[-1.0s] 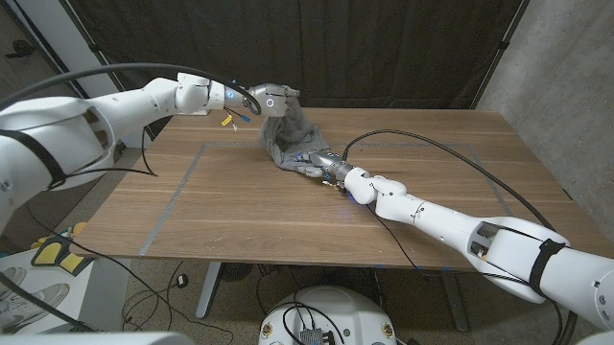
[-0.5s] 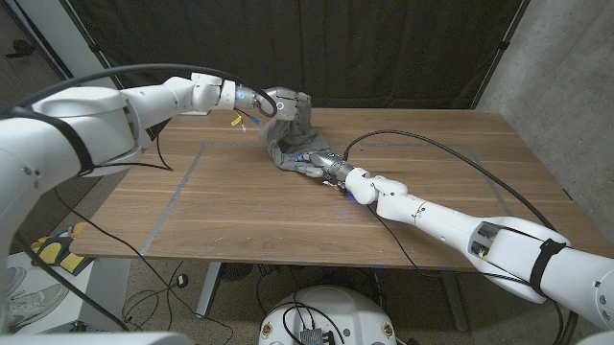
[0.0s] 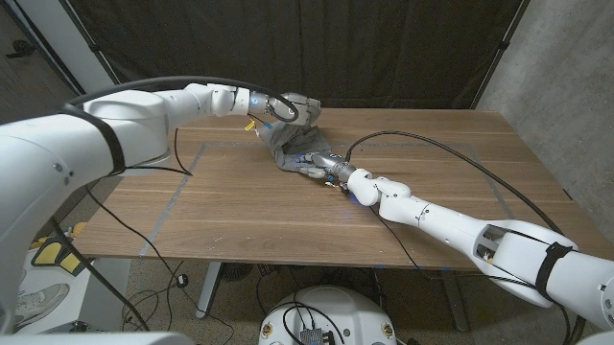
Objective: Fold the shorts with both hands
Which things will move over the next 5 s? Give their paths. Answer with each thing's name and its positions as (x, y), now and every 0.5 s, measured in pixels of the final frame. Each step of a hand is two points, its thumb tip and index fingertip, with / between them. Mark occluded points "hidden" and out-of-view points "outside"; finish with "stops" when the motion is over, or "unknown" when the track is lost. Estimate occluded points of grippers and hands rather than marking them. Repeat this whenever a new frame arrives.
left robot hand: (311, 119)/(318, 115) (318, 128)/(326, 123) (320, 140)/(331, 136) (320, 145)/(334, 136) (316, 141)/(330, 125) (310, 134)/(323, 115) (304, 127)/(315, 105) (299, 119)/(304, 96) (295, 111)/(294, 86) (290, 109)/(285, 89) (286, 106)/(277, 93)
right robot hand: (299, 170)/(296, 159) (300, 170)/(296, 159) (300, 171)/(296, 159) (300, 169)/(297, 158) (299, 163)/(299, 153) (307, 158)/(307, 147) (321, 154)/(319, 143) (327, 146)/(325, 134) (333, 137)/(332, 126) (342, 129)/(339, 118) (351, 120)/(346, 111)

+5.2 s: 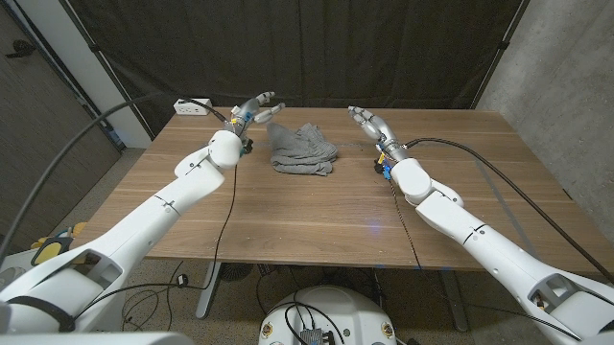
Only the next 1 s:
right robot hand: (354, 117)/(349, 108) (362, 122)/(358, 105) (371, 123)/(373, 105)

